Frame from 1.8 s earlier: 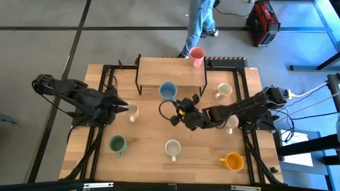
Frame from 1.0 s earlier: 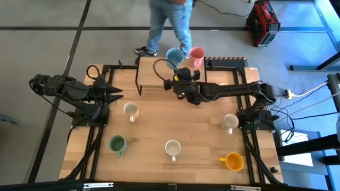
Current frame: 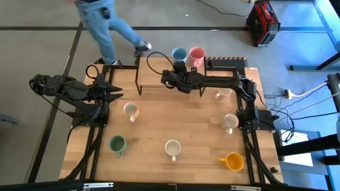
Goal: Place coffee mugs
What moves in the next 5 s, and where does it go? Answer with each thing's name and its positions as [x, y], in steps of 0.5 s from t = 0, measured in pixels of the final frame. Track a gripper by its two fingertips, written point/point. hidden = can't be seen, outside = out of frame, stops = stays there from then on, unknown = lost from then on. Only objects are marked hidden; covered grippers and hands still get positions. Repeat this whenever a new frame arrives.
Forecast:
robot's left gripper: [123, 90]/[124, 95] [123, 90]/[124, 94] [123, 90]/[124, 94] [123, 90]/[124, 94] [123, 90]/[124, 94] [123, 90]/[124, 95] [123, 90]/[124, 95] [123, 92]/[124, 96] [124, 93]/[124, 97] [125, 97]/[126, 101] [130, 106]/[130, 110]
robot's right gripper: [178, 65]/[179, 65] [179, 65]/[180, 65] [179, 65]/[181, 65] [178, 65]/[181, 65] [177, 67]/[181, 67] [179, 69]/[183, 68] [180, 72]/[183, 71] [179, 76]/[184, 74] [171, 98]/[178, 91] [173, 119]/[178, 111] [176, 118]/[180, 111]

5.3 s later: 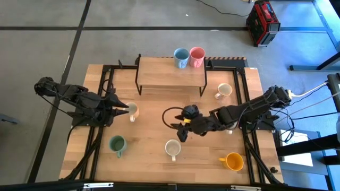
yellow mug: [233, 161] [233, 161] [233, 161] [233, 161] [233, 161] [233, 161] [230, 158] [216, 148] [198, 124] [199, 114] [196, 116]
robot's right gripper: [170, 123]/[174, 117] [173, 127]/[177, 121] [204, 159]/[208, 153] [228, 171]/[234, 166] [233, 159]/[239, 155] [234, 157]/[239, 152] [234, 156]/[235, 155] [215, 142]/[215, 142] [197, 116]/[197, 116] [194, 110]/[194, 109] [192, 112]/[192, 111]

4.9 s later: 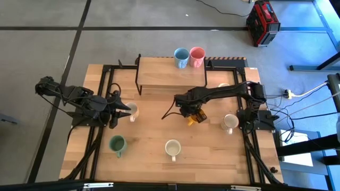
robot's left gripper: [131, 110]/[131, 114] [131, 110]/[131, 114] [131, 110]/[131, 114] [131, 109]/[131, 114] [131, 109]/[131, 114] [131, 108]/[131, 113] [131, 108]/[131, 113] [131, 108]/[132, 113] [132, 106]/[132, 110] [131, 101]/[132, 105] [131, 101]/[132, 105]
robot's right gripper: [193, 112]/[192, 111] [190, 113]/[189, 110] [188, 109]/[186, 104] [175, 83]/[176, 78] [176, 76]/[178, 71] [175, 75]/[177, 70] [177, 71]/[179, 67] [174, 77]/[176, 72] [179, 108]/[182, 103] [175, 134]/[179, 131] [180, 126]/[185, 124]

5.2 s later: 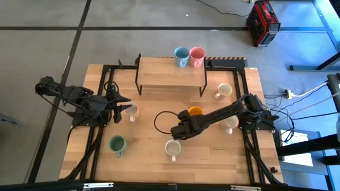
yellow mug: [195, 115] [198, 116] [198, 116] [198, 116] [197, 114] [197, 114] [193, 114] [186, 113] [176, 102] [172, 85] [170, 75]
robot's right gripper: [183, 125]/[188, 123] [191, 131]/[196, 129] [198, 137]/[203, 134] [200, 134]/[206, 131] [195, 124]/[201, 122] [198, 123]/[199, 122] [197, 124]/[197, 123] [189, 123]/[190, 122] [178, 109]/[179, 109] [175, 94]/[176, 93] [175, 78]/[176, 78]

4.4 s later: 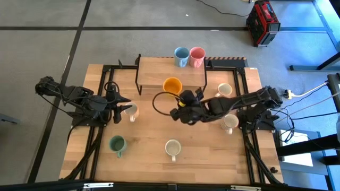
yellow mug: [172, 88] [170, 77] [168, 67] [166, 56] stops
robot's right gripper: [176, 97]/[177, 97] [174, 81]/[175, 81] [168, 70]/[168, 70] [166, 66]/[167, 65] [166, 66]/[167, 66] [166, 66]/[167, 66] [167, 65]/[169, 65] [165, 66]/[170, 65] [166, 67]/[170, 66] [164, 72]/[168, 70] [155, 113]/[157, 108]

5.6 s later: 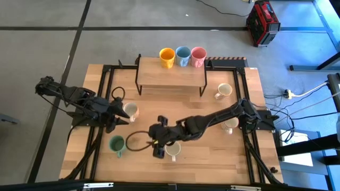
robot's left gripper: [130, 118]/[129, 124] [123, 116]/[121, 121] [122, 114]/[121, 120] [122, 115]/[120, 120] [119, 121]/[118, 126] [114, 121]/[114, 126] [116, 128]/[116, 133] [117, 133]/[117, 138] [120, 134]/[119, 140] [121, 136]/[121, 137] [122, 135]/[122, 136]
robot's right gripper: [147, 142]/[148, 134] [136, 152]/[138, 143] [132, 153]/[134, 144] [133, 151]/[135, 143] [135, 151]/[137, 143] [136, 151]/[138, 143] [138, 150]/[140, 142] [140, 150]/[142, 142] [140, 150]/[142, 142] [140, 150]/[142, 142] [143, 150]/[145, 142]

